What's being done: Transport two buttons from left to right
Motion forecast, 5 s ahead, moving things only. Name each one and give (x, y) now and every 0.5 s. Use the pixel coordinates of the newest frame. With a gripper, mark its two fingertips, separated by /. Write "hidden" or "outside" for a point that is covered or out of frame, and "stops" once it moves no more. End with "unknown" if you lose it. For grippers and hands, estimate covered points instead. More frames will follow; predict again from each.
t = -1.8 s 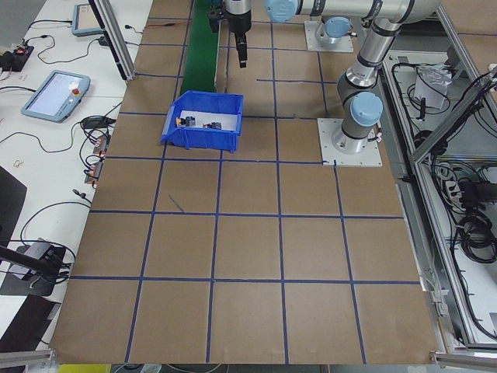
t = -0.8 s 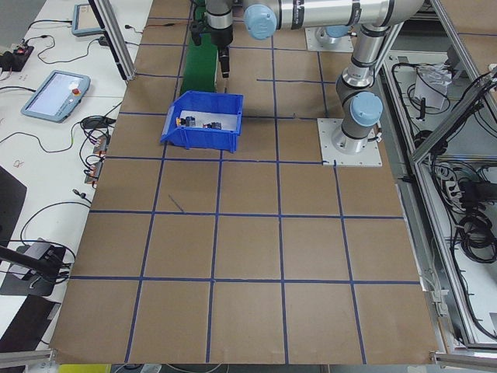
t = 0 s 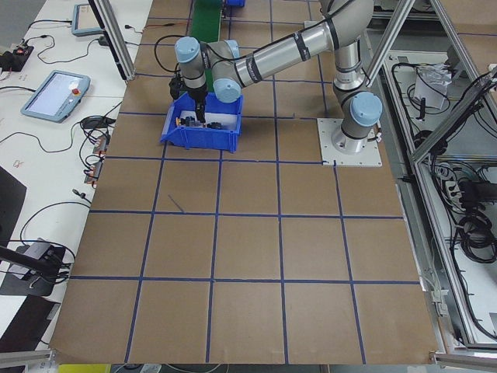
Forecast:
red push button: (212, 126) (212, 126) (212, 125) (210, 108) (208, 92) (207, 75) (204, 77) (201, 79) (199, 80) (200, 78) (200, 76)
robot's left gripper: (204, 122)/(204, 105) (213, 132)/(213, 116) (217, 135)/(217, 122) (214, 128)/(214, 121) (213, 110)/(213, 103) (212, 82)/(211, 75) (205, 81)/(205, 75) (199, 85)/(200, 78) (203, 85)/(203, 74) (201, 80)/(202, 63) (195, 93)/(194, 76)

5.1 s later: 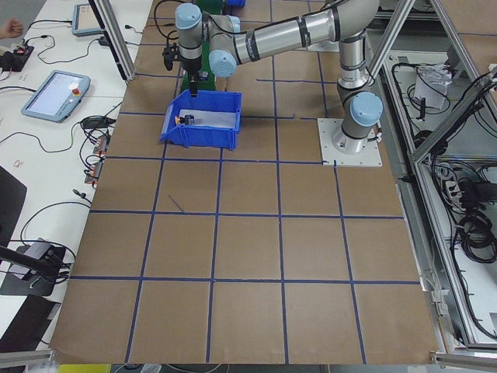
red push button: (200, 75) hidden hidden hidden hidden hidden hidden (201, 61) hidden hidden hidden
yellow push button: (185, 120) (185, 120) (185, 120) (185, 120) (185, 120) (185, 120) (185, 120) (185, 120) (185, 115) (191, 100) (198, 82)
robot's left gripper: (194, 97)/(193, 81) (190, 114)/(190, 97) (189, 121)/(188, 104) (189, 122)/(188, 105) (190, 125)/(188, 108) (190, 129)/(189, 112) (190, 129)/(189, 115) (190, 126)/(190, 120) (189, 121)/(189, 115) (201, 101)/(200, 95) (211, 76)/(211, 70)

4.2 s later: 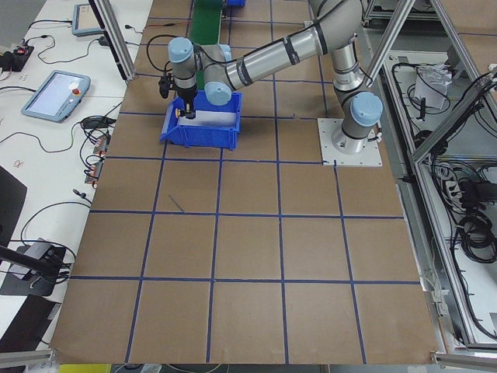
red push button: hidden hidden (202, 53) hidden hidden hidden hidden hidden hidden (203, 41) (204, 40)
yellow push button: (186, 113) (193, 95) (201, 76) (202, 70) (196, 75) (196, 79) (198, 81) (200, 82) (201, 80) stops
robot's left gripper: (191, 118)/(192, 112) (205, 91)/(205, 85) (211, 74)/(211, 68) (207, 75)/(207, 69) (201, 82)/(201, 76) (200, 85)/(201, 80) (203, 88)/(204, 82) (204, 87)/(205, 80) (203, 83)/(204, 68) (224, 87)/(223, 71) (241, 66)/(239, 50)
robot's right gripper: outside outside outside outside outside outside outside outside (223, 7)/outside (213, 24)/(216, 15) (210, 30)/(213, 22)

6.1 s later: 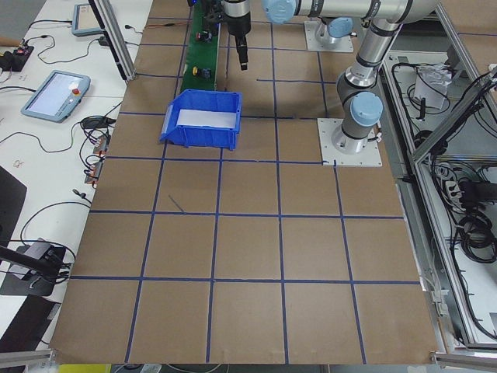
red push button: (204, 37) (205, 33) (205, 30) (207, 21) hidden hidden hidden hidden hidden hidden hidden
yellow push button: (202, 72) (202, 70) (202, 68) (203, 67) (203, 65) (203, 62) (203, 61) (203, 59) (203, 57) stops
robot's left gripper: (244, 70)/(242, 55) (245, 70)/(242, 54) (245, 70)/(242, 55) (243, 62)/(241, 46) (238, 53)/(239, 36) (238, 49)/(238, 32) (238, 47)/(238, 30) (236, 48)/(236, 30) (233, 52)/(233, 34) (234, 54)/(233, 37) (239, 50)/(237, 32)
robot's right gripper: (206, 38)/(211, 30) (207, 39)/(211, 31) (208, 39)/(211, 34) (211, 26)/(213, 22) outside outside outside outside outside outside outside

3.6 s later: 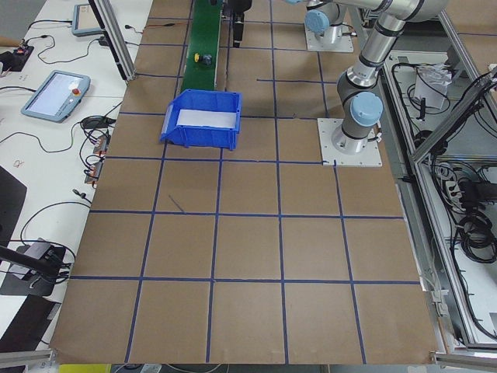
yellow push button: (203, 58) (203, 57) (203, 55) (204, 53) (204, 51) (204, 49) (204, 48) (205, 46) (205, 44) stops
robot's left gripper: (236, 47)/(235, 30) (233, 54)/(232, 36) (234, 54)/(233, 36) (239, 49)/(238, 32) (240, 55)/(239, 39) (241, 55)/(241, 40) stops

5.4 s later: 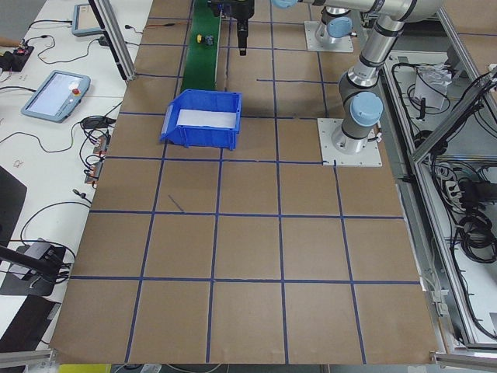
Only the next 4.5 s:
yellow push button: (205, 40) (205, 38) (206, 36) (206, 34) (206, 32) (206, 29) (207, 26) hidden hidden hidden
robot's right gripper: (209, 7)/outside (204, 19)/(207, 10) (203, 28)/(205, 18) (203, 30)/(205, 21) (202, 32)/(205, 23) (205, 36)/(207, 27) (207, 29)/(208, 26) (211, 2)/outside outside outside

